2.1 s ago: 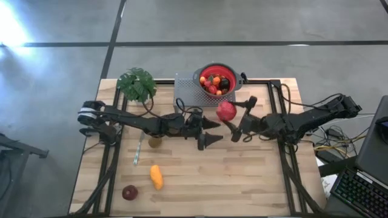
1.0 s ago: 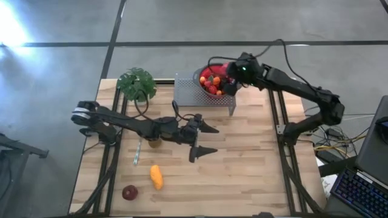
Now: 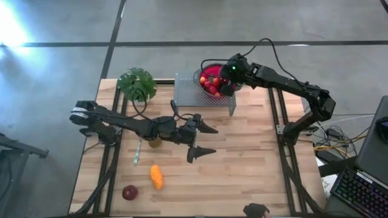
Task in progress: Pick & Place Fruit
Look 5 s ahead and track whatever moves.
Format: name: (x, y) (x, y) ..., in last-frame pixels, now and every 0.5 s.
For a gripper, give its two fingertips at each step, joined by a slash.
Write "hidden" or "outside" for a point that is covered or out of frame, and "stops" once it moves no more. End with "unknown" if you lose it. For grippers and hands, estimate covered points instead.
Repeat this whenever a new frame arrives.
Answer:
robot's left gripper: (217, 132)/(216, 150) (217, 131)/(216, 150) (217, 131)/(215, 149) (216, 132)/(214, 150) (193, 128)/(196, 146) (169, 116)/(173, 132) (166, 110)/(163, 125) (167, 114)/(157, 124) (170, 118)/(160, 126) (170, 119)/(162, 126) (169, 121)/(164, 126)
robot's right gripper: (221, 82)/(227, 67) (221, 82)/(227, 67) (225, 80)/(231, 65) (227, 86)/(232, 70) (236, 109)/(239, 92) (243, 117)/(246, 101) stops

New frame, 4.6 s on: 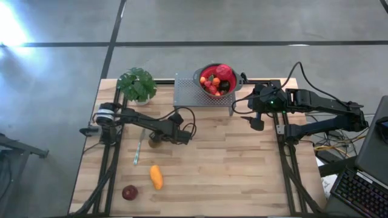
greenish kiwi: hidden hidden hidden (185, 127) (193, 124) (197, 115) (202, 109) (213, 112) (218, 113) stops
robot's left gripper: (170, 120)/(162, 126) (170, 122)/(164, 127) (172, 121)/(171, 129) (183, 121)/(186, 130) (191, 119)/(195, 127) (192, 110)/(196, 117) (201, 105)/(203, 111) (216, 110)/(217, 117) stops
robot's right gripper: (241, 117)/(243, 100) (241, 117)/(243, 100) (242, 118)/(243, 100) (239, 116)/(241, 100) (231, 121)/(232, 103) (224, 131)/(225, 112) (218, 126)/(226, 109) (211, 123)/(220, 108) (213, 120)/(223, 106) (215, 117)/(220, 109) (215, 117)/(220, 108)

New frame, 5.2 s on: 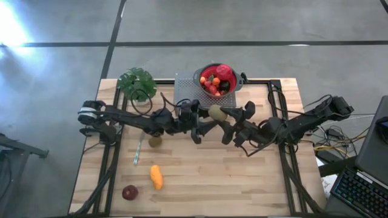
greenish kiwi: (218, 113) (224, 94) (223, 83) (219, 76) (214, 74) (209, 73) stops
robot's left gripper: (218, 110)/(219, 120) (216, 108)/(217, 124) (214, 105)/(214, 122) (211, 105)/(209, 123) (207, 102)/(205, 121) (207, 102)/(205, 121) (205, 103)/(201, 123) (204, 125)/(201, 144) (175, 126)/(182, 142) (151, 127)/(160, 140) (148, 134)/(157, 146)
robot's right gripper: (215, 117)/(220, 109) (220, 99)/(228, 91) (218, 82)/(224, 73) (222, 86)/(225, 76) (213, 77)/(216, 69) (208, 78)/(212, 68) (214, 81)/(219, 67) (223, 90)/(228, 75) (232, 99)/(236, 83) (232, 99)/(236, 84) (232, 102)/(236, 87)

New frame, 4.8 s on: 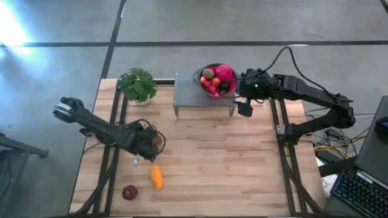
brown kiwi: (155, 141) (156, 141) (156, 141) (156, 141) (169, 145) (181, 146) (193, 146) (206, 145) (215, 144) (216, 142) (218, 128)
robot's left gripper: (147, 131)/(155, 144) (148, 135)/(156, 147) (150, 135)/(156, 146) (153, 137)/(157, 146) (165, 140)/(169, 149) (183, 148)/(185, 157) (196, 144)/(196, 153) (212, 145)/(212, 154) (213, 140)/(214, 149) (214, 139)/(215, 148) (209, 134)/(210, 148)
robot's right gripper: (232, 102)/(236, 86) (232, 102)/(235, 86) (232, 102)/(235, 86) (231, 105)/(234, 90) (225, 119)/(224, 103) (219, 148)/(214, 132) (216, 153)/(211, 136) (215, 153)/(210, 137) (215, 152)/(211, 140) (215, 150)/(211, 139) (216, 136)/(216, 126)

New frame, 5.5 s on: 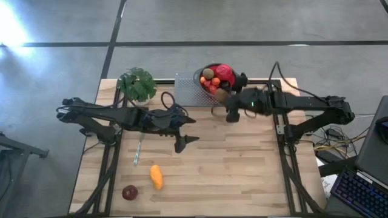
brown kiwi: (222, 96) (226, 90) (229, 85) (225, 85) (220, 89) stops
robot's left gripper: (195, 120)/(199, 136) (192, 119)/(196, 135) (192, 119)/(196, 135) (192, 120)/(196, 135) (192, 120)/(196, 135) (187, 127)/(190, 143) (174, 143)/(174, 161) (172, 155)/(168, 171) (161, 158)/(151, 170) (160, 165)/(148, 174) (160, 166)/(147, 173)
robot's right gripper: (219, 101)/(221, 91) (226, 87)/(229, 78) (226, 86)/(229, 78) (224, 90)/(228, 79) (228, 86)/(233, 72) (232, 94)/(235, 82) (230, 105)/(231, 95) (230, 104)/(231, 96) stops

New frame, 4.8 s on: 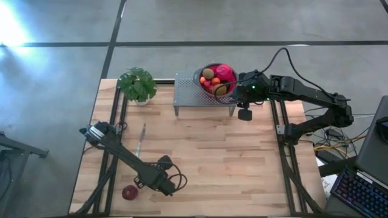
orange mango: (156, 177) hidden hidden (186, 168) (199, 149) (206, 138) (211, 133) (214, 129) (214, 127) (215, 123) (218, 109)
robot's left gripper: (160, 165)/(148, 174) (159, 167)/(150, 173) (169, 174)/(164, 182) (187, 159)/(187, 170) (199, 139)/(202, 149) (206, 132)/(210, 142) (215, 126)/(218, 137) (218, 122)/(221, 133) (219, 119)/(221, 130) (218, 118)/(221, 130) (205, 112)/(210, 131)
robot's right gripper: (230, 101)/(230, 99) (230, 101)/(230, 99) (228, 112)/(228, 109) (231, 139)/(230, 138) (226, 144)/(225, 141) (221, 145)/(218, 131) (218, 144)/(214, 126) (215, 138)/(213, 123) (211, 131)/(210, 120) (211, 129)/(211, 118) (216, 104)/(219, 94)

